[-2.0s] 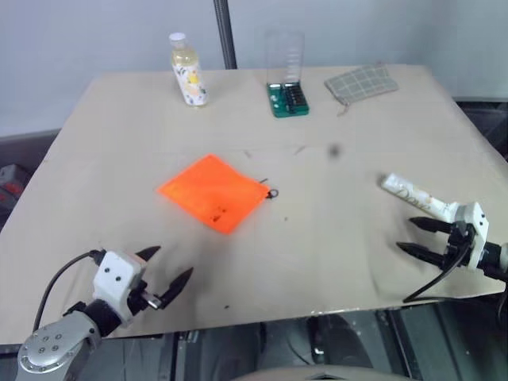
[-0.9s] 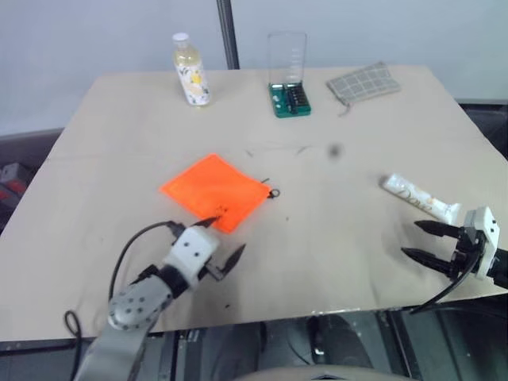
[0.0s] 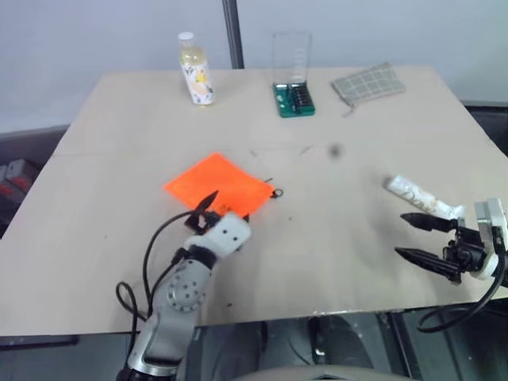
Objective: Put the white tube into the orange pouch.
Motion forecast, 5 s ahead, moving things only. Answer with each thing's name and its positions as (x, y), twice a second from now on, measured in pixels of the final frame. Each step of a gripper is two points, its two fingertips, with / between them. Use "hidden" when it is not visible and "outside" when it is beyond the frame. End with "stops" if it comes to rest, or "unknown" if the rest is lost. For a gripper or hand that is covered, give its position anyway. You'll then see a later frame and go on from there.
white tube: (421, 198) (421, 198) (421, 198) (414, 194) (406, 191) (383, 187) (291, 222) (294, 231) (295, 238) (293, 238) (275, 219)
left gripper: (218, 190)/(248, 214) (228, 208)/(232, 210) (235, 202)/(239, 205) (229, 192)/(234, 196) (223, 186)/(227, 190) (219, 184)/(223, 187) (227, 181)/(231, 185) (228, 183)/(232, 187) stops
right gripper: (399, 215)/(395, 248) (397, 218)/(394, 254) (403, 205)/(395, 237) (413, 194)/(399, 217) (414, 196)/(403, 211) (402, 192)/(393, 202) (306, 203)/(304, 218) (311, 225)/(309, 241) (314, 233)/(312, 247) (314, 235)/(311, 247) (298, 223)/(292, 233)

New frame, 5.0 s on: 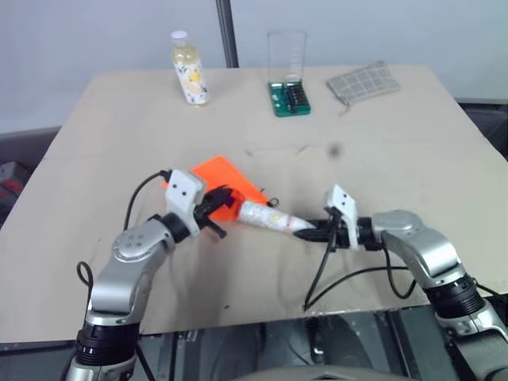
white tube: (275, 219) (258, 202) (245, 195) (245, 190) hidden hidden hidden (248, 192) (246, 193) (246, 193) hidden
orange drawstring pouch: (217, 190) (221, 189) (229, 189) (233, 190) (235, 189) (237, 189) (239, 192) (239, 193) (238, 194) (238, 193) (240, 189)
left gripper: (229, 187)/(233, 190) (245, 190)/(249, 194) (256, 196)/(261, 199) (259, 192)/(264, 194) (258, 203)/(262, 206) (256, 214)/(260, 217) (252, 221)/(256, 224) (238, 207)/(242, 210) (239, 206)/(243, 209) (239, 205)/(243, 208) (245, 195)/(250, 198)
right gripper: (298, 223)/(292, 233) (276, 206)/(271, 215) (273, 204)/(267, 221) (281, 207)/(273, 236) (293, 184)/(281, 204) (306, 160)/(289, 171) (314, 167)/(303, 187) (304, 180)/(294, 206) (288, 183)/(281, 204) (289, 183)/(289, 189) (299, 150)/(297, 154)

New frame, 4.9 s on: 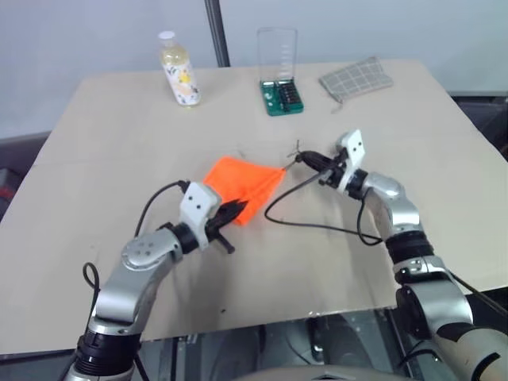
orange drawstring pouch: (240, 189) (240, 187) (240, 186) (241, 185) (242, 185) (244, 186) (246, 184) (248, 182) (265, 172) (315, 161) (334, 156)
left gripper: (243, 200)/(248, 202) (251, 176)/(258, 180) (260, 152)/(269, 157) (264, 140)/(274, 145) (270, 136)/(277, 141) (275, 131)/(280, 137) (276, 136)/(279, 141) (275, 143)/(279, 147) (256, 162)/(279, 173) (248, 178)/(271, 197) (237, 197)/(260, 219)
right gripper: (301, 152)/(299, 157) (291, 138)/(290, 143) (280, 124)/(281, 129) (276, 119)/(277, 125) (274, 121)/(276, 127) (273, 122)/(275, 129) (287, 86)/(287, 92) (305, 40)/(302, 46) (329, 18)/(323, 25) (348, 75)/(330, 92) (360, 130)/(341, 149)

